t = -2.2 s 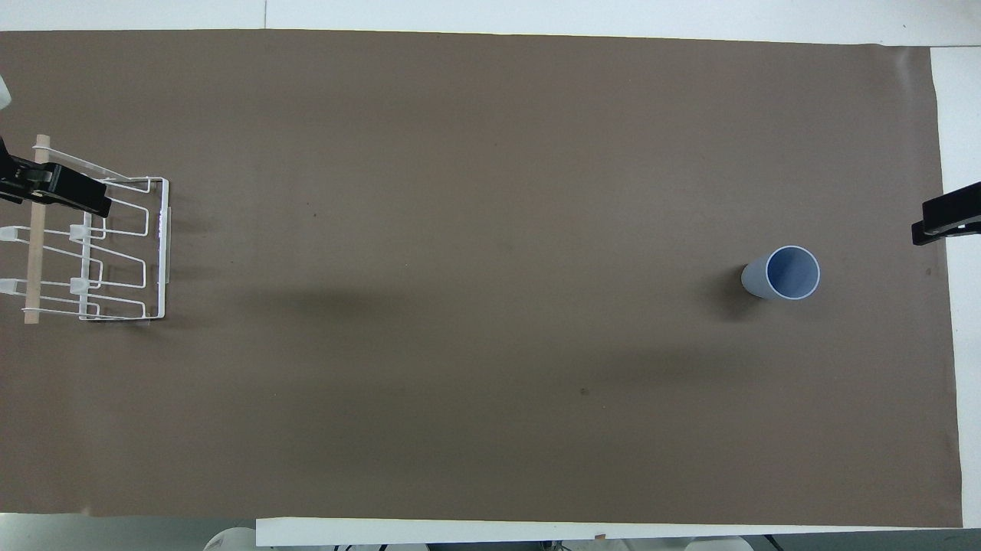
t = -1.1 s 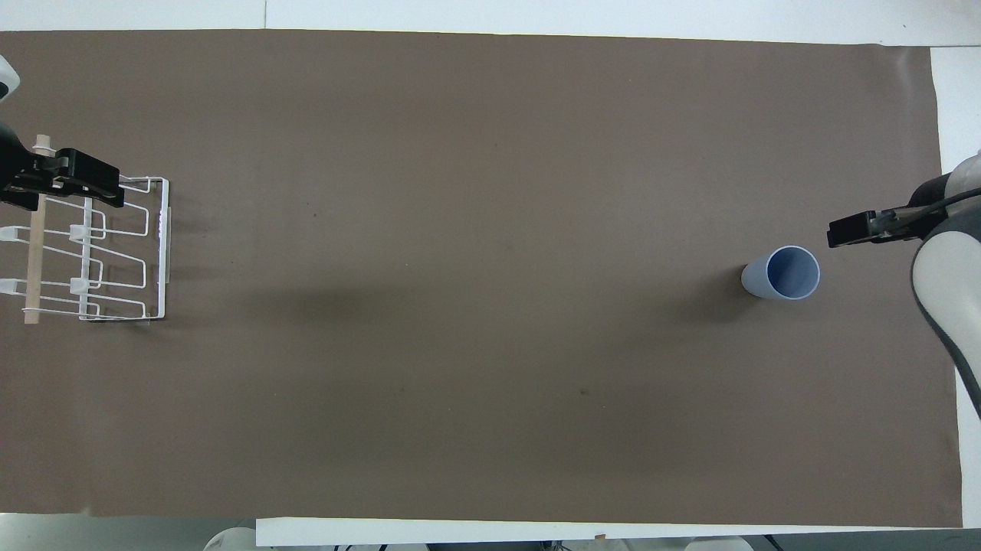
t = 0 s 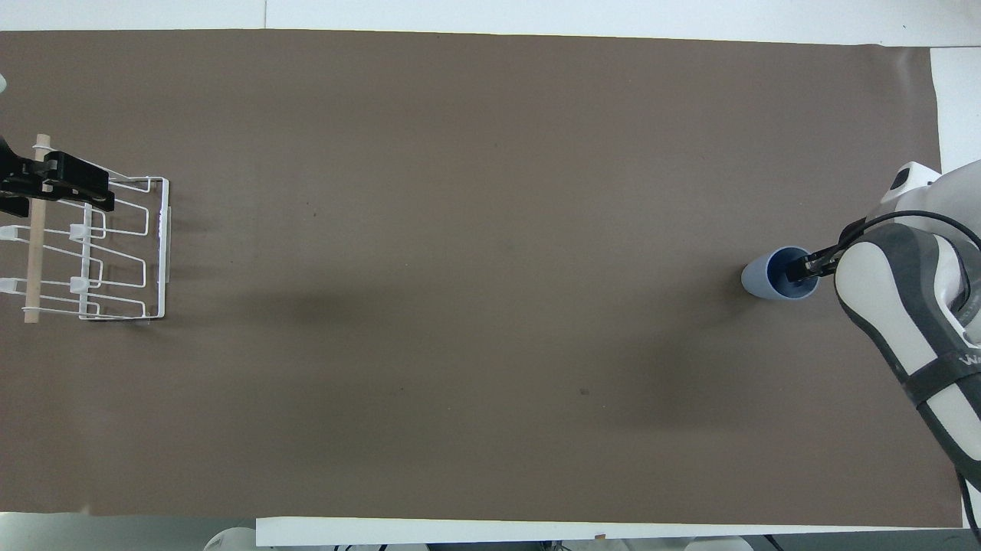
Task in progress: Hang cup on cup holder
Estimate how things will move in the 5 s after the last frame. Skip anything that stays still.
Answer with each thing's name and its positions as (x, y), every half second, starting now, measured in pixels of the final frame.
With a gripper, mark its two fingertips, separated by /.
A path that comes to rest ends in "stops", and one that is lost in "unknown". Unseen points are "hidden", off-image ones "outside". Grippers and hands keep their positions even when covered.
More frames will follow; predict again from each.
light blue cup: (782, 274) (782, 274) (665, 255) (512, 236) (379, 256) (363, 269) (363, 272) (364, 275) (366, 274) (337, 261) (267, 267)
robot's left gripper: (104, 201)/(23, 207) (113, 221)/(33, 229) (132, 215)/(54, 242) (183, 175)/(134, 238) (303, 181)/(289, 260) (354, 231)/(339, 306) (352, 240)/(340, 313) (356, 246)/(345, 314) (360, 247)/(353, 299) (330, 234)/(322, 287) (256, 232)/(234, 280)
robot's right gripper: (824, 265)/(794, 273) (811, 272)/(808, 272) (708, 238)/(707, 238) (543, 245)/(541, 245) (417, 272)/(415, 271) (409, 280)/(406, 279) (409, 283)/(406, 282) (409, 284)/(407, 283) (412, 284)/(407, 282) (465, 254)/(425, 232) (621, 201)/(576, 179)

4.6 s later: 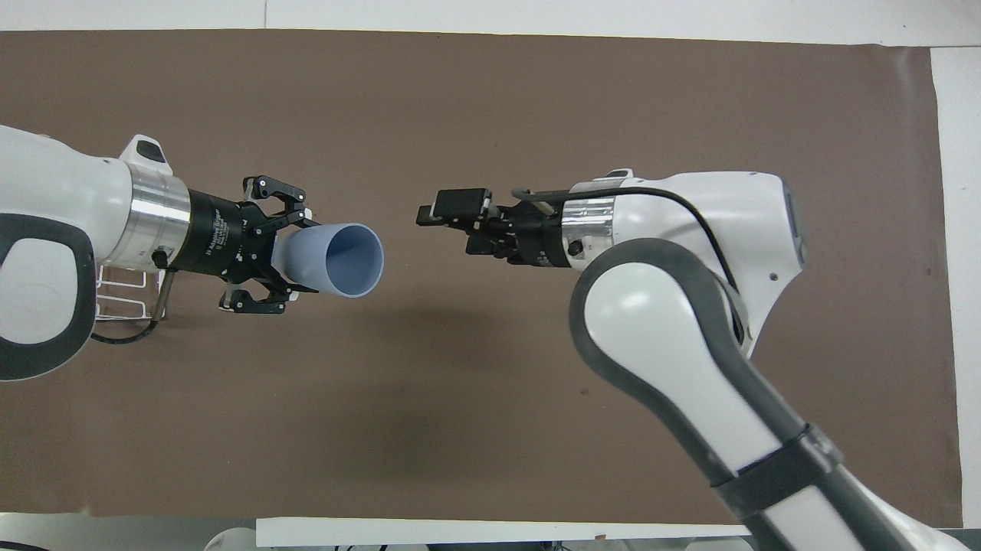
light blue cup: (333, 259) (262, 268) hidden (3, 147) (32, 144) (46, 155) (52, 159) (91, 182) hidden hidden (110, 193)
robot's left gripper: (319, 231)/(311, 283) (247, 232)/(224, 280) (130, 217)/(90, 261) outside (14, 114)/outside (29, 127)/(14, 177) (31, 131)/(16, 179) (55, 129)/(34, 189) (70, 132)/(51, 195) (56, 133)/(19, 190) (80, 183)/(14, 224)
robot's right gripper: (479, 245)/(438, 219) (637, 198)/(590, 179) (810, 180)/(744, 180) outside/(906, 211) outside/(902, 234) stops

